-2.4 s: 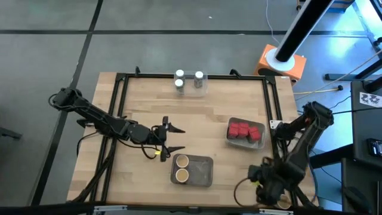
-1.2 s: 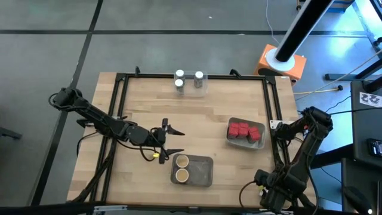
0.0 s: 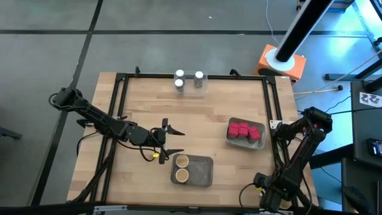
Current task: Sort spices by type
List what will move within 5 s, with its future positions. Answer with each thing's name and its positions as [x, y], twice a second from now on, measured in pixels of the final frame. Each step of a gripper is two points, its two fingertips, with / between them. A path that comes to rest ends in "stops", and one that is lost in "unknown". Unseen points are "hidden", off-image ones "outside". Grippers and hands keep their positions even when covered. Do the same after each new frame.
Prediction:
white-capped spice jar: [263, 193] [260, 192] [247, 178] [227, 149] hidden hidden [216, 119] [217, 121] stops
robot's right gripper: [270, 200]/[275, 189] [270, 197]/[273, 189] [254, 186]/[256, 176] [235, 157]/[236, 147] [220, 129]/[221, 120] [219, 121]/[221, 113] [222, 122]/[224, 115] [223, 123]/[225, 116] [224, 124]/[226, 117] [223, 123]/[225, 116] [224, 129]/[226, 122]

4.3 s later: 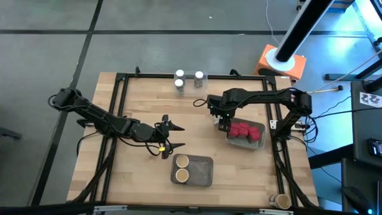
white-capped spice jar: [218, 122] [219, 123] [220, 125] [220, 125] [220, 125] [220, 125] [220, 125] [218, 121] [211, 107] [204, 89] [200, 83]
robot's right gripper: [224, 124]/[225, 117] [225, 128]/[226, 121] [221, 129]/[223, 121] [224, 126]/[227, 116] [223, 126]/[224, 115] [221, 129]/[222, 118] [219, 129]/[220, 119] [218, 126]/[219, 118] [209, 107]/[210, 100] [202, 89]/[205, 83] [197, 83]/[200, 76]

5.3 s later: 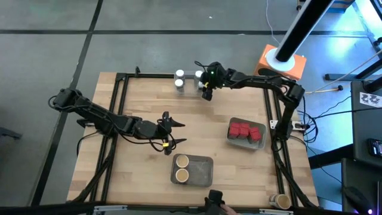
robot's right gripper: [200, 88]/[202, 82] [199, 92]/[202, 83] [201, 94]/[204, 81] [215, 115]/[215, 100] [230, 145]/[230, 128] [247, 173]/[248, 155] [265, 195]/[267, 178] [274, 211]/[278, 194] [277, 209]/[281, 192] [282, 206]/[286, 189] [281, 209]/[284, 192]

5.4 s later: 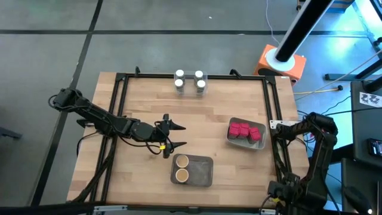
robot's right gripper: [279, 205]/[284, 189] [280, 208]/[284, 192] [280, 208]/[283, 192] [281, 206]/[284, 193] [280, 205]/[283, 193] [265, 200]/[268, 188] [250, 186]/[251, 174] [245, 176]/[246, 164] [237, 172]/[238, 160] [229, 169]/[230, 157] [229, 171]/[230, 159]

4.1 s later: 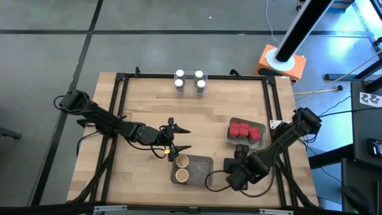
robot's right gripper: [235, 172]/[236, 160] [228, 169]/[229, 157] [227, 171]/[228, 158] [228, 173]/[228, 159] [225, 172]/[226, 158] [220, 168]/[222, 155] [220, 173]/[221, 159] [219, 175]/[219, 160] [222, 175]/[222, 157] [229, 173]/[229, 155] [226, 180]/[225, 163]

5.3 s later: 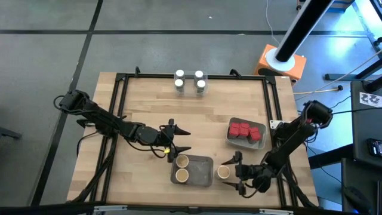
tan-lidded round spice container: [223, 172] [223, 171] [224, 172] [219, 169] [207, 163] [200, 163] stops
robot's left gripper: [191, 135]/[191, 148] [191, 135]/[192, 147] [191, 135]/[191, 148] [191, 135]/[191, 148] [191, 135]/[191, 148] [191, 135]/[191, 148] [191, 135]/[191, 148] [188, 131]/[189, 141] [186, 130]/[186, 130] [187, 123]/[187, 123] [172, 115]/[172, 115]
robot's right gripper: [222, 182]/[222, 165] [219, 177]/[219, 165] [222, 179]/[221, 166] [215, 174]/[215, 160] [201, 170]/[201, 157] [195, 170]/[196, 158] [195, 173]/[195, 158] [208, 164]/[207, 149] [221, 144]/[220, 137] [235, 127]/[235, 127] [246, 120]/[246, 119]

